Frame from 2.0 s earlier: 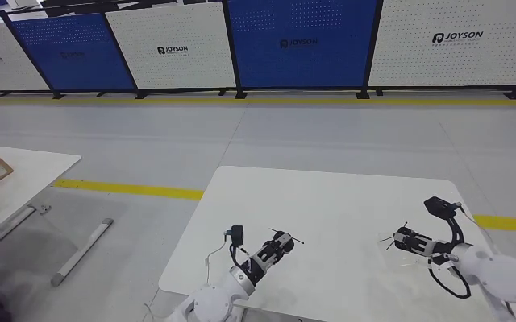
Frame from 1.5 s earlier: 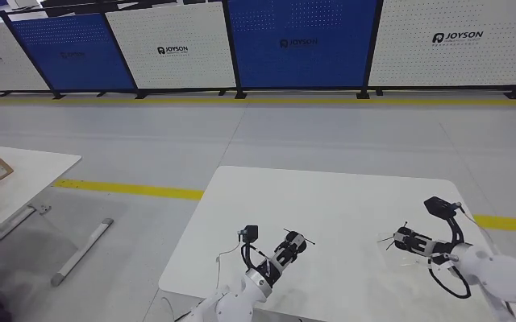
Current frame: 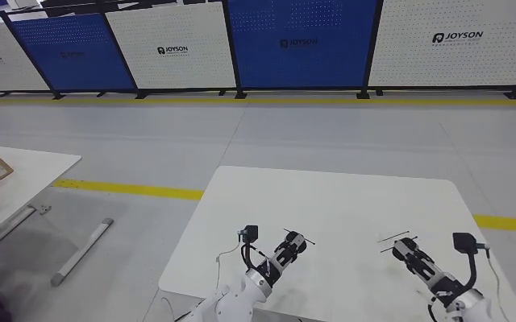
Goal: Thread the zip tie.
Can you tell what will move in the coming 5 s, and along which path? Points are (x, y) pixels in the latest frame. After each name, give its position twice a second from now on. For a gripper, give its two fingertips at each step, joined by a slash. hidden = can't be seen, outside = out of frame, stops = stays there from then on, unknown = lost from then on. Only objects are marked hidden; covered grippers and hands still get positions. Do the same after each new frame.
black zip tie: (399, 245) (384, 245) (369, 245) (366, 244) (362, 243) (356, 249) (349, 257) (347, 251) (337, 246) stops
robot's right gripper: (394, 241)/(394, 241) (382, 242)/(382, 242) (358, 240)/(358, 240) (357, 238)/(357, 238) (357, 238)/(357, 238) (357, 239)/(357, 239) (345, 252)/(345, 252) (343, 246)/(343, 246) (335, 242)/(335, 242) (335, 236)/(335, 236) (329, 240)/(329, 240)

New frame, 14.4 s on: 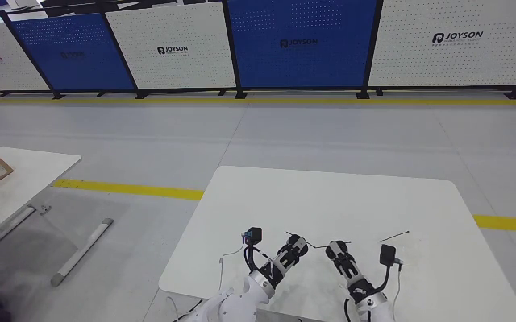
robot's left gripper: (306, 236)/(306, 236) (306, 236)/(306, 236) (306, 236)/(306, 236) (306, 236)/(306, 236) (306, 236)/(306, 236) (310, 235)/(310, 235) (311, 235)/(311, 234) (311, 241)/(317, 238) (313, 240)/(314, 240) stops

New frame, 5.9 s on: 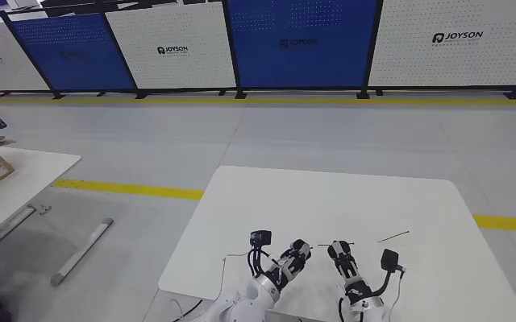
black zip tie: (336, 245) (330, 242) (327, 241) (327, 240) (329, 240) (329, 241) (329, 241) (327, 241) (326, 241) stops
robot's right gripper: (333, 240)/(333, 240) (328, 238)/(328, 238) (323, 236)/(323, 236) (324, 235)/(325, 235) (326, 235)/(326, 235) (326, 238)/(326, 238) (326, 237)/(326, 237) (323, 235)/(323, 235) (324, 236)/(324, 236) (324, 236)/(324, 236) (319, 236)/(319, 236)

